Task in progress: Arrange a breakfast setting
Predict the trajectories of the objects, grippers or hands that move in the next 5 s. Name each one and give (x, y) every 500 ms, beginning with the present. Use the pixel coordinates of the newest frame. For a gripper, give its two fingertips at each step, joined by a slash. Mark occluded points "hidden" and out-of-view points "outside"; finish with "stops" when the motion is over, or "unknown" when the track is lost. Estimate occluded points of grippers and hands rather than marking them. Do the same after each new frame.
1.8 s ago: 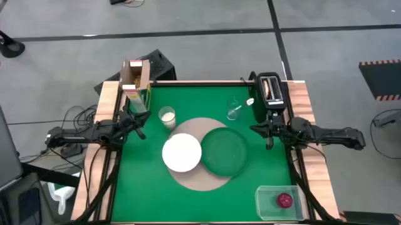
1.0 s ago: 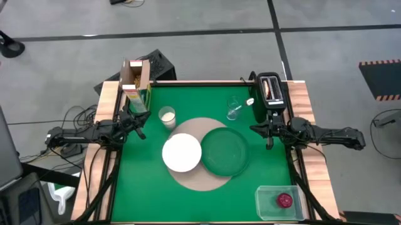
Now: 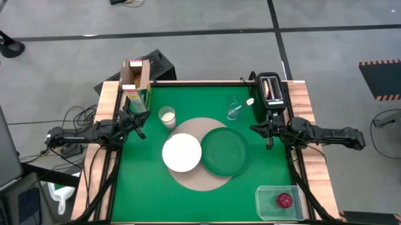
colorful cereal box: (137, 86) (137, 86) (137, 86) (137, 86) (137, 86) (137, 86) (137, 86) (137, 86) (139, 86) (143, 80) (148, 69)
robot's left gripper: (151, 112)/(151, 112) (151, 112)/(151, 112) (144, 105)/(147, 112) (141, 94)/(148, 103) (135, 83)/(144, 91) (132, 78)/(141, 87) (133, 80)/(141, 90) (137, 88)/(142, 96) (141, 93)/(141, 94) (140, 90)/(140, 90) (143, 80)/(143, 80)

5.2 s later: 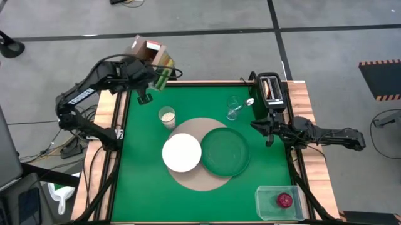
colorful cereal box: (150, 64) (173, 72) (196, 80) (219, 89) (227, 94) (231, 99) (231, 99) (231, 101) stops
robot's left gripper: (147, 79)/(147, 79) (165, 81)/(165, 81) (180, 88)/(180, 88) (197, 101)/(197, 101) (207, 107)/(207, 107) (208, 113)/(208, 113) (208, 113)/(208, 113) (208, 117)/(208, 117) (209, 119)/(209, 119) (209, 117)/(209, 117) (205, 111)/(205, 118)
robot's right gripper: (251, 124)/(251, 121) (254, 123)/(254, 114) (255, 121)/(256, 111) (254, 122)/(255, 108) (252, 122)/(254, 108) (254, 124)/(253, 108) (251, 123)/(249, 108) (251, 119)/(250, 104) (249, 123)/(246, 106) (244, 121)/(241, 108) (243, 119)/(241, 109)

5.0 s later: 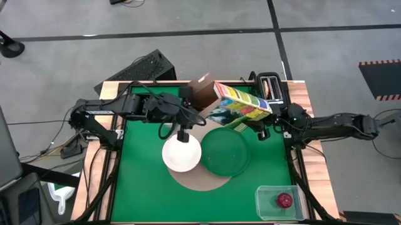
colorful cereal box: (232, 104) (232, 108) (231, 121) (226, 127) (222, 133) (218, 138) (214, 137) (213, 136) (213, 134) (211, 134) (209, 135)
robot's left gripper: (205, 111)/(205, 118) (190, 105)/(191, 116) (173, 108)/(176, 117) (174, 125)/(177, 134) (167, 121)/(171, 130) (164, 123)/(167, 131) stops
robot's right gripper: (243, 119)/(241, 109) (247, 121)/(245, 112) (249, 131)/(246, 122) (245, 139)/(242, 130) (239, 144)/(236, 135) (238, 142)/(235, 133) (234, 141)/(232, 132) (234, 140)/(232, 131) (234, 139)/(232, 130) (234, 138)/(232, 129) (229, 138)/(228, 130)

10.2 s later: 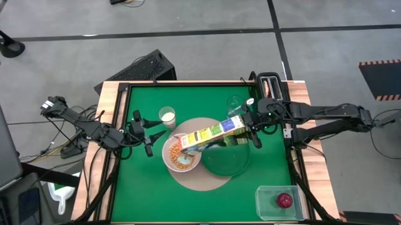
colorful cereal box: (213, 136) (213, 136) (212, 136) (212, 137) (213, 136) (213, 136) (215, 130) (216, 124) (218, 118) (211, 109) (206, 106)
robot's left gripper: (163, 123)/(166, 130) (163, 123)/(166, 130) (164, 123)/(167, 131) (164, 124)/(167, 132) (166, 124)/(169, 132) (166, 124)/(169, 132) (165, 123)/(169, 131) (165, 123)/(169, 131) (165, 121)/(169, 129) (164, 112)/(172, 128) (169, 114)/(176, 130)
robot's right gripper: (233, 137)/(231, 129) (232, 137)/(231, 130) (231, 139)/(229, 131) (231, 138)/(229, 130) (233, 137)/(231, 130) (234, 138)/(231, 131) (236, 138)/(234, 131) (238, 133)/(235, 125) (237, 125)/(235, 117) (232, 118)/(230, 111) (218, 117)/(216, 110)

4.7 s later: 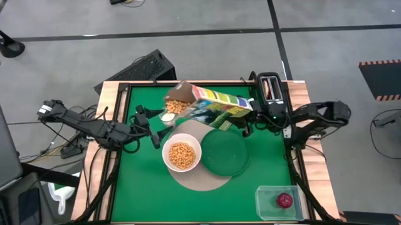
colorful cereal box: (209, 106) (205, 107) (201, 108) (197, 109) (196, 110) (181, 98) (165, 87) (150, 79) (135, 75) (136, 78) (138, 81)
robot's left gripper: (165, 111)/(173, 126) (171, 112)/(179, 127) (183, 107)/(188, 124) (187, 110)/(191, 120) (188, 113)/(190, 117) (183, 111)/(185, 115) (163, 97)/(165, 101) (140, 80)/(144, 82) (133, 82)/(137, 84) (134, 84)/(138, 85) (138, 91)/(142, 92)
robot's right gripper: (226, 116)/(224, 109) (216, 116)/(214, 109) (216, 119)/(213, 112) (215, 120)/(213, 111) (214, 120)/(211, 111) (218, 118)/(213, 107) (225, 119)/(221, 106) (230, 143)/(223, 131) (233, 159)/(225, 147) stops

